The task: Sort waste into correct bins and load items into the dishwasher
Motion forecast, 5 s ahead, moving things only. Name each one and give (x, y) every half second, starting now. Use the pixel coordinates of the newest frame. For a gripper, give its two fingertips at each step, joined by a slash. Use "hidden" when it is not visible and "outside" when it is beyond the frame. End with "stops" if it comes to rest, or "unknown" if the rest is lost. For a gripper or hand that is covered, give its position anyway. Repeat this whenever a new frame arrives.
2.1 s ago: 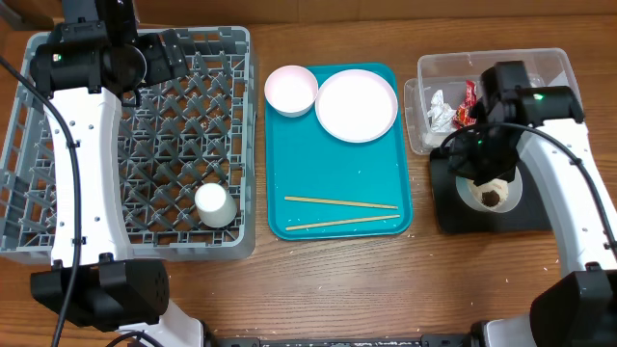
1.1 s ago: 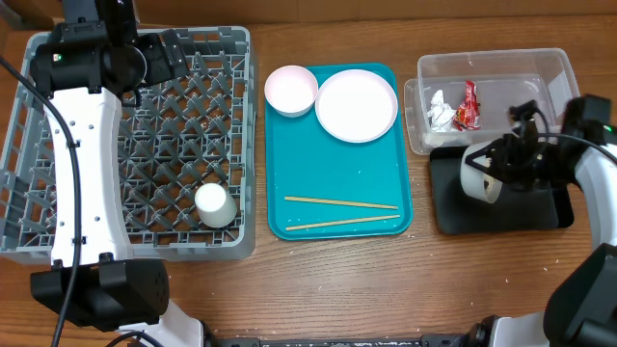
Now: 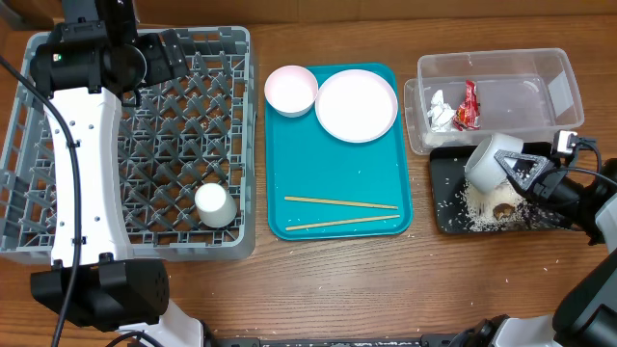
grey bowl: (493, 162) (501, 164) (508, 166) (508, 166) (509, 163) (461, 143) (407, 142) (370, 163) (352, 164) (344, 162) (344, 162)
robot's left gripper: (127, 75)/(179, 58) (127, 75)/(179, 58) (127, 75)/(179, 58) (127, 75)/(179, 58) (127, 75)/(179, 58) (127, 75)/(179, 58) (127, 75)/(179, 58) (127, 74)/(179, 56) (128, 77)/(180, 60) (188, 80)/(237, 70) (281, 99)/(324, 103)
robot's right gripper: (496, 155)/(496, 155) (507, 154)/(507, 154) (516, 154)/(516, 154) (517, 153)/(517, 153) (517, 151)/(517, 151) (492, 143)/(492, 143) (340, 144)/(341, 144) (338, 164)/(339, 164) (320, 165)/(330, 164) (387, 96)/(415, 103) (410, 103)/(439, 113)

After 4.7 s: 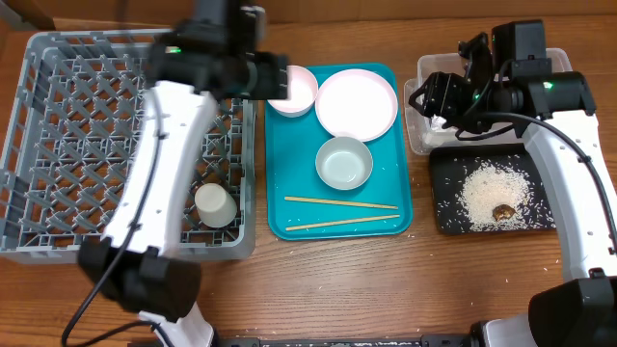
grey bowl: (344, 162) (344, 162) (344, 162) (344, 161) (343, 161) hidden (160, 30) (166, 35) (169, 43) (170, 49) (184, 55)
robot's left gripper: (242, 81)/(286, 80) (291, 113)/(327, 118) (310, 146)/(332, 152) (318, 147)/(325, 149) (320, 153)/(320, 153) (267, 75)/(267, 75) (151, 41)/(151, 41) (172, 49)/(172, 49) (160, 51)/(160, 51) (169, 58)/(169, 58) (182, 68)/(190, 68)
robot's right gripper: (409, 102)/(438, 112) (410, 102)/(439, 113) (410, 102)/(439, 113) (410, 105)/(439, 115) (410, 107)/(439, 118) (410, 104)/(439, 114) (407, 99)/(449, 111) stops

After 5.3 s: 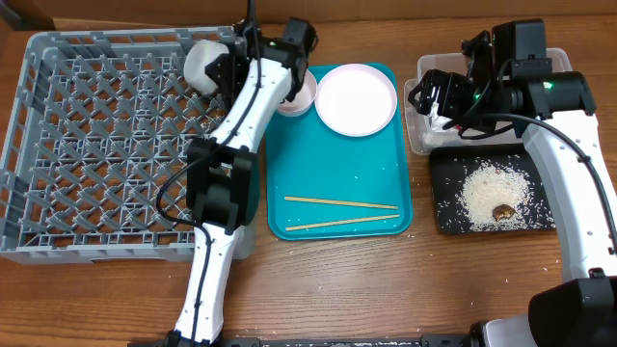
pink bowl: (290, 91) (290, 91) (290, 91) (290, 91) (290, 92) (290, 93) (293, 102) (301, 120) (302, 103) (261, 59) (189, 110)
robot's left gripper: (205, 72)/(224, 73) (234, 46)/(269, 51) (288, 63)/(322, 70) (281, 39)/(314, 51) (268, 35)/(296, 52) (280, 59)/(304, 76) (283, 91)/(295, 99) (285, 120)/(285, 120) (280, 100)/(280, 100) (223, 64)/(223, 64) (145, 116)/(145, 116)

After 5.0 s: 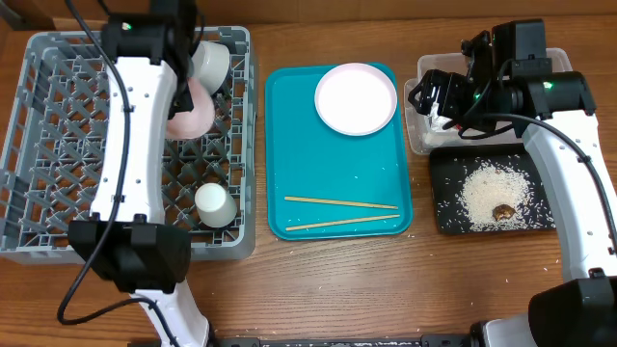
pink bowl: (189, 110) (168, 96) (146, 83) (159, 96) (181, 116) (198, 130) (202, 133) stops
pink plate: (356, 99) (356, 99) (356, 99) (356, 99) (356, 99) (356, 99) (356, 99) (356, 99) (356, 99) (346, 93) (331, 83)
robot's left gripper: (145, 116)/(145, 116) (128, 98)/(128, 98) (123, 81)/(123, 81) (141, 102)/(141, 102) (166, 105)/(176, 108) (174, 99)/(213, 114) (255, 54)/(292, 55) (311, 100)/(333, 95) (319, 111)/(322, 110) (314, 108)/(314, 108) (249, 30)/(249, 30)

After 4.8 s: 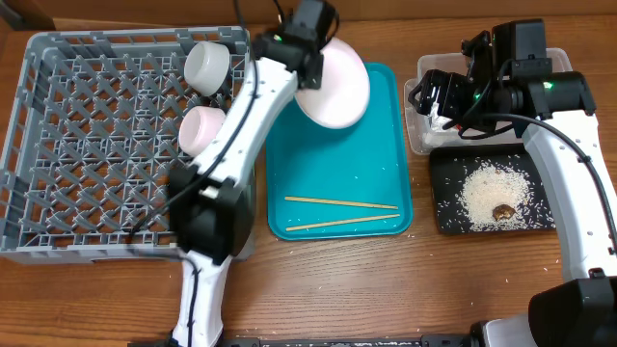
pink plate: (331, 83) hidden (133, 56) (139, 67) (142, 73) stops
wooden chopstick: (341, 202) (341, 202) (341, 202) (341, 202) (341, 202) (341, 202) (341, 202) (341, 200) (339, 192) (325, 178) (282, 129)
robot's left gripper: (289, 71)/(289, 71) (154, 11)/(154, 11) (102, 33)/(102, 33) (115, 51)/(154, 67) (120, 52)/(171, 58) (243, 66)/(286, 89) (336, 171)/(348, 200) (343, 188)/(346, 212) (344, 191)/(345, 199) (332, 177)/(332, 177) (298, 88)/(298, 88)

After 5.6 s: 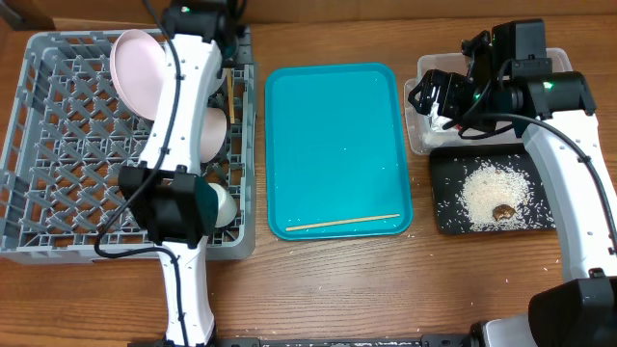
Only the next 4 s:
wooden chopstick: (343, 223) (343, 223) (343, 223) (343, 222) (343, 222) (344, 219) (344, 215) (344, 213) (340, 208)
robot's left gripper: (228, 56)/(228, 56) (217, 69)/(247, 68) (255, 75)/(289, 89) (331, 176)/(339, 201) (353, 211)/(356, 235) (351, 211)/(354, 226) (345, 191)/(351, 211) (345, 195)/(352, 214) (345, 197)/(352, 218)

